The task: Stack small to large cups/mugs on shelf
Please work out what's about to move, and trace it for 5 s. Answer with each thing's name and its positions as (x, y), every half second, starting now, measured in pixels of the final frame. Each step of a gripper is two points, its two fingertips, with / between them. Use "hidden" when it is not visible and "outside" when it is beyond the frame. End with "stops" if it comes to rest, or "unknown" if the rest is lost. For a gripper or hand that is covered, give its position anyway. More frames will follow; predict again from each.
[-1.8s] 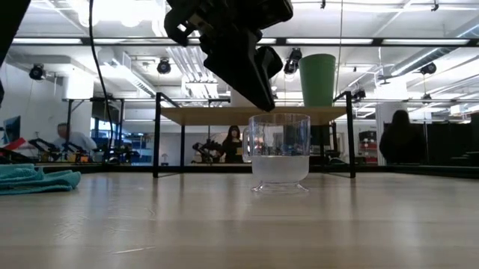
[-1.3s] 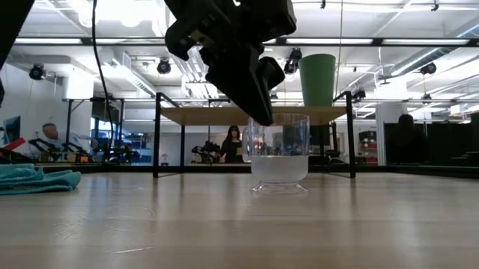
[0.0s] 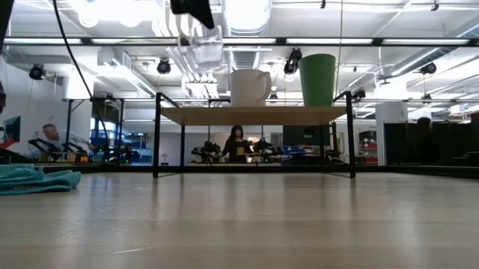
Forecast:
clear glass mug: (204, 46) (198, 72) (202, 71) (203, 73) (197, 81) (199, 90) (200, 90) (202, 90) stops
robot's left gripper: (213, 27)/(213, 27) (204, 53)/(204, 53) (203, 53)/(203, 53) (214, 53)/(214, 53) (206, 68)/(206, 68) (212, 75)/(212, 75) (211, 76)/(211, 76) (211, 76)/(211, 76) (214, 76)/(214, 76) stops

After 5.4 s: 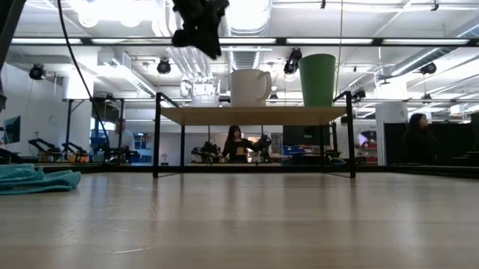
robot's left gripper: (216, 59)/(219, 56) (194, 4)/outside outside (173, 2)/outside (157, 1)/outside (141, 15)/(138, 8) (126, 22)/(121, 15) (128, 46)/(123, 39) (132, 62)/(129, 56) (134, 84)/(132, 79) (130, 103)/(128, 97)
robot's right gripper: outside outside outside outside outside outside outside (389, 14)/(382, 24) (381, 45)/(375, 54) (377, 54)/(373, 63) (378, 55)/(373, 64)

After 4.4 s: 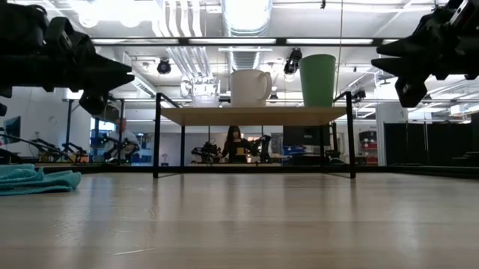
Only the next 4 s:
robot's left gripper: (134, 82)/(131, 76) (130, 104)/(129, 99) (130, 102)/(128, 96) (131, 98)/(129, 91) (129, 81)/(127, 75) (130, 86)/(128, 80) (130, 90)/(128, 84) stops

